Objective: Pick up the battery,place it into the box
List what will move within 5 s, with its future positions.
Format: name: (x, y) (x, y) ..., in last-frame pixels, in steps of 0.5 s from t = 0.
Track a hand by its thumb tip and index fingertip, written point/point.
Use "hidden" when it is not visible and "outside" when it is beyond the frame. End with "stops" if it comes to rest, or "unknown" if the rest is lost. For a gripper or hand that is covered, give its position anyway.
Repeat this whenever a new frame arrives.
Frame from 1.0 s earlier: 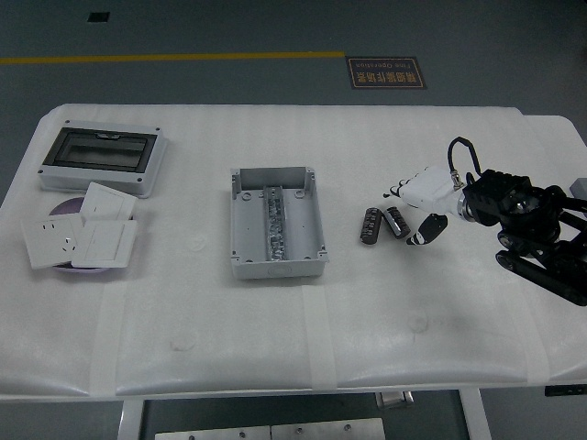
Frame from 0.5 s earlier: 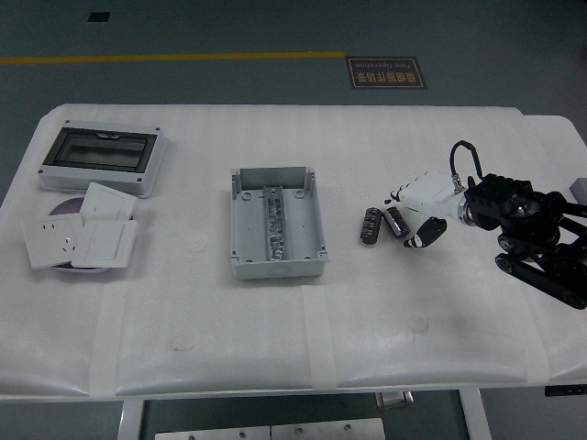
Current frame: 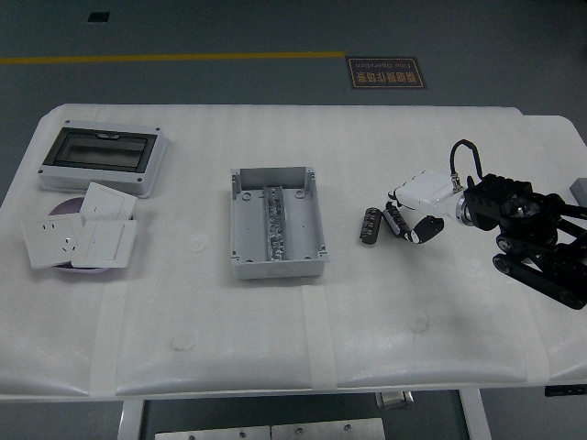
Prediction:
black cylindrical battery with gray stripe: (395, 221) (398, 212) (343, 160) (279, 179) (253, 229) (248, 239) stops
white and black robot hand: (405, 236)/(388, 203) (406, 229)/(396, 194) (348, 180)/(340, 140) (295, 194)/(289, 146) (291, 224)/(292, 166) (343, 229)/(351, 174) (363, 241)/(371, 190) (363, 248)/(372, 200) (360, 246)/(371, 203) (360, 249)/(373, 208) (363, 247)/(373, 210)

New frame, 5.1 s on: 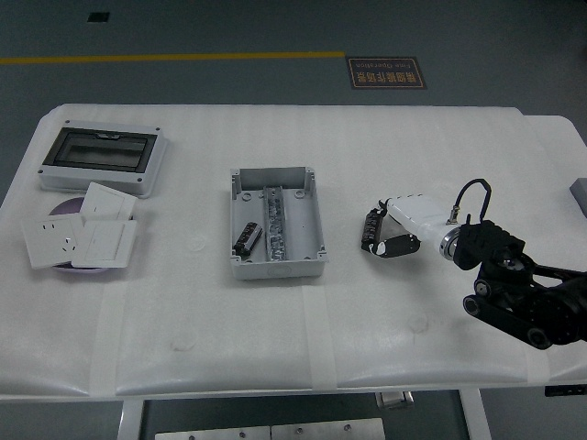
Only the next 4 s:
dark brown cylindrical battery: (372, 230) (362, 207) (322, 173) (279, 219) (281, 239) (277, 244) stops
white and black robot hand: (363, 247)/(373, 211) (353, 224)/(363, 185) (314, 193)/(325, 149) (278, 235)/(283, 184) (302, 219)/(310, 151) (375, 152)/(402, 84) (462, 87)/(508, 30) (529, 60)/(574, 14) (548, 56)/(585, 11)

